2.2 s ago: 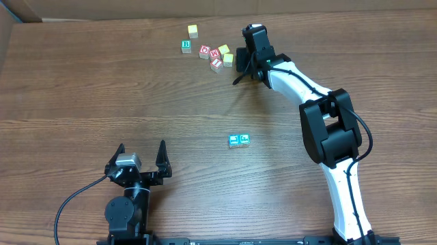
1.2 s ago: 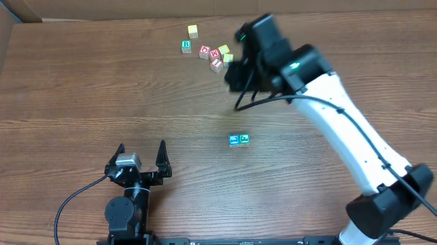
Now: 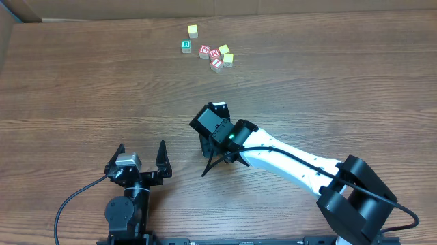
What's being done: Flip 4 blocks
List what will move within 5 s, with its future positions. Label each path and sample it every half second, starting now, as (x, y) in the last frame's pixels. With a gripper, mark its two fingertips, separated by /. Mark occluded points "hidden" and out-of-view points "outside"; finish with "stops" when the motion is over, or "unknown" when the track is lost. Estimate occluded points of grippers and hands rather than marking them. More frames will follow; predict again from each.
robot's right gripper: (207, 142)/(225, 138) (215, 144)/(215, 144) (225, 162)/(225, 162) (228, 164)/(228, 164) (228, 158)/(230, 157) (225, 153)/(228, 153) (226, 152)/(228, 152) (209, 145)/(209, 145) (215, 147)/(215, 147) (216, 141)/(216, 141) (217, 147)/(217, 147)

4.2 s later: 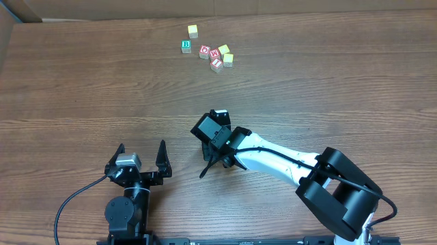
robot's right gripper: (217, 145)/(217, 145) (217, 143)/(217, 143) (219, 150)/(219, 150) (224, 155)/(224, 155) (224, 152)/(224, 151) (219, 149)/(219, 149) (213, 139)/(213, 139) (216, 140)/(216, 140) (219, 138)/(219, 138) (201, 124)/(216, 120) (248, 93)/(281, 94)

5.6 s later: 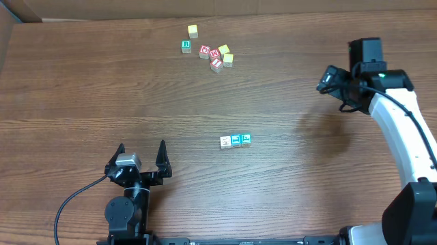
robot's left gripper: (126, 146)/(160, 142) (131, 146)/(165, 144) (140, 144)/(175, 144) (159, 65)/(191, 61) (207, 72)/(216, 71) (210, 67)/(228, 71) (210, 66)/(224, 72) (213, 66)/(222, 70) (209, 57)/(221, 61) (210, 64)/(222, 68) (214, 64)/(222, 67)

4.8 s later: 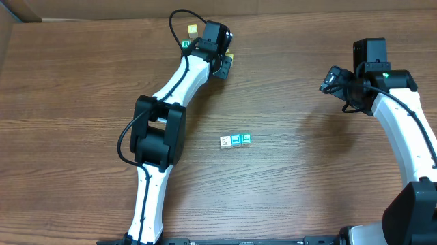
red letter block with white sides: hidden hidden hidden (190, 97) (195, 113) (203, 140) (203, 143) (200, 141) (202, 142) (209, 142) (212, 142)
robot's left gripper: (212, 63)/(223, 66) (214, 65)/(221, 67) (212, 60)/(218, 61) (196, 82)/(204, 82) (189, 108)/(194, 108) (201, 137)/(206, 138) (198, 142)/(218, 142) (191, 131)/(191, 131) (193, 140)/(193, 140) (201, 140)/(201, 140) (206, 143)/(206, 143)

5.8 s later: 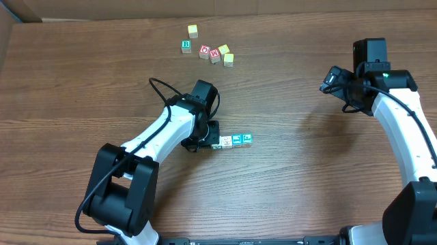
robot's left gripper: (208, 144)/(209, 144) (209, 128)/(209, 128) (209, 122)/(211, 122) (211, 118)/(213, 118) (211, 122)/(212, 122) (213, 122)/(213, 122) (213, 122)/(214, 121) (213, 121)/(214, 121) (202, 129)/(202, 129) (202, 141)/(202, 141) (206, 141)/(206, 141)
robot's right gripper: (328, 85)/(359, 100) (328, 85)/(359, 100) (328, 85)/(359, 100) (328, 85)/(359, 100) (328, 85)/(359, 100) (328, 85)/(359, 100) (321, 65)/(351, 81) (289, 114)/(290, 114) (270, 130)/(270, 130) (272, 129)/(272, 129) (264, 130)/(264, 130)

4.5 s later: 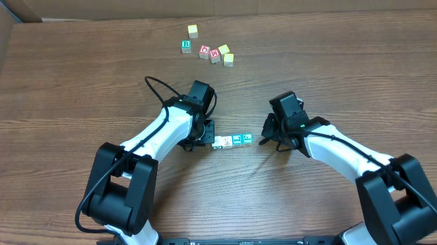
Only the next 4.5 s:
robot's left gripper: (202, 141)/(202, 141) (206, 141)/(206, 141) (206, 141)/(206, 141) (205, 144)/(205, 144) (205, 144)/(206, 144) (206, 144)/(206, 144) (206, 143)/(206, 143) (207, 141)/(207, 141) (208, 138)/(208, 138) (206, 133)/(207, 133)
robot's right gripper: (272, 129)/(272, 129) (264, 130)/(264, 130) (258, 133)/(258, 133) (257, 135)/(257, 135) (255, 134)/(255, 134) (258, 135)/(258, 135) (252, 140)/(252, 140) (253, 140)/(253, 140) (253, 141)/(253, 141) (249, 144)/(249, 144)

